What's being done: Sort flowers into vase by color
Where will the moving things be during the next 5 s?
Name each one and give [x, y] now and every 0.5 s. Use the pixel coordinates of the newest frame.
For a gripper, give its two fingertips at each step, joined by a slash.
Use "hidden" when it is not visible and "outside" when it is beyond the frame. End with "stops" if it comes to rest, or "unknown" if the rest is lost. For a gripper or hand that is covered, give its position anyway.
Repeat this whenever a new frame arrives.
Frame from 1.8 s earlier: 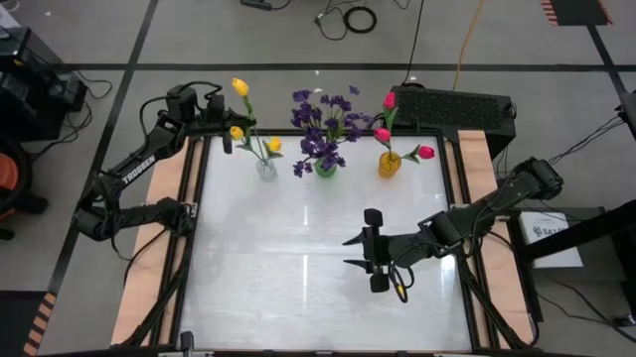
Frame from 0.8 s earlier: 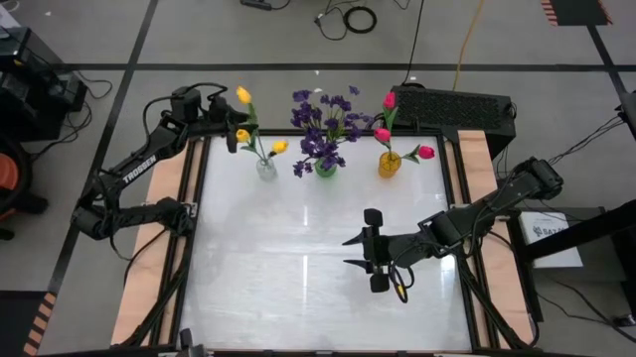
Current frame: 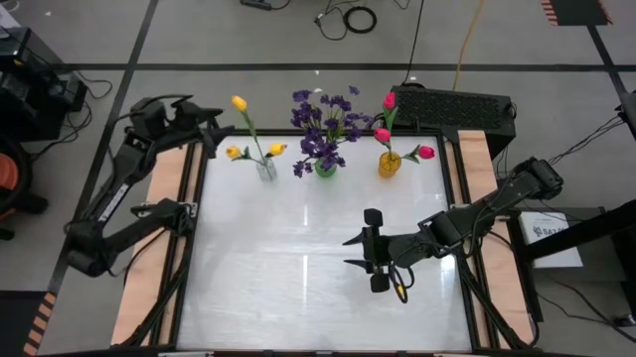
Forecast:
robot's left gripper: [224, 112]/[235, 128] [204, 119]/[211, 141] [199, 159]/[199, 167] [205, 178]/[205, 178] [218, 168]/[218, 168] [234, 171]/[234, 171] [245, 183]/[245, 183] [250, 193]/[250, 193] [252, 200]/[252, 200] [252, 207]/[252, 207] [251, 219]/[251, 219]
robot's right gripper: [344, 259]/[343, 245] [348, 255]/[346, 241] [383, 224]/[383, 223] [396, 214]/[396, 214] [394, 207]/[394, 207] [393, 201]/[393, 200] [391, 204]/[391, 204] [390, 214]/[390, 213] stops

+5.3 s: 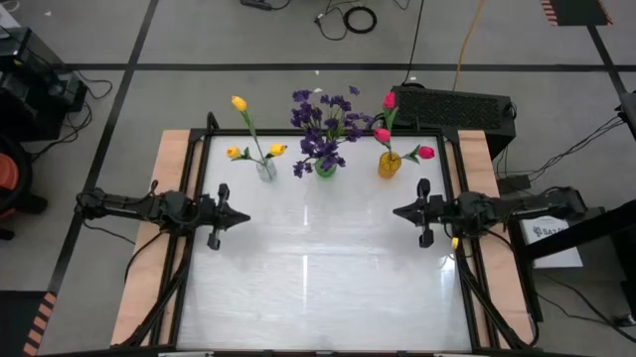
robot's left gripper: [250, 220]/[250, 220] [251, 217]/[251, 217] [251, 213]/[251, 213] [251, 212]/[251, 212] [252, 205]/[252, 205] stops

